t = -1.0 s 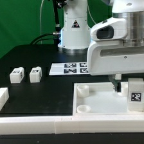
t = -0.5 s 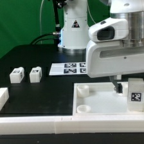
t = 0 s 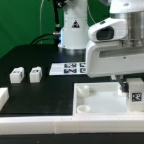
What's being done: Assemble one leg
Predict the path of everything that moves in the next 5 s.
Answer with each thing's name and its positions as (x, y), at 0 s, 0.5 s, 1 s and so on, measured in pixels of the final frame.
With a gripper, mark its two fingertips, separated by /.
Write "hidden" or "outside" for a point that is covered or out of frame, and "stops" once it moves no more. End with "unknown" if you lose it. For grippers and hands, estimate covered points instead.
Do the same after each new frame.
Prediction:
gripper: (128, 91)/(141, 90) (129, 90)/(142, 92) (132, 89)/(141, 93) (135, 89)/(139, 94) (131, 86)/(143, 97) (124, 89)/outside (120, 94)/outside (121, 95)/outside (128, 94)/(141, 93) (126, 93)/(140, 94) (129, 91)/(139, 96)

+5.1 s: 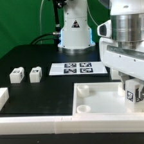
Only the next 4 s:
white table leg with markers: (135, 95) (135, 96) (136, 96) (136, 96) (136, 96) (136, 96) (135, 96) (134, 96) (131, 95)
gripper: (130, 91)/(138, 96) (134, 90)/(136, 96) (133, 88)/(138, 99) (127, 88)/outside (122, 91)/outside (119, 94)/outside (125, 95)/(141, 93) (126, 94)/(139, 94) (125, 93)/(139, 95)

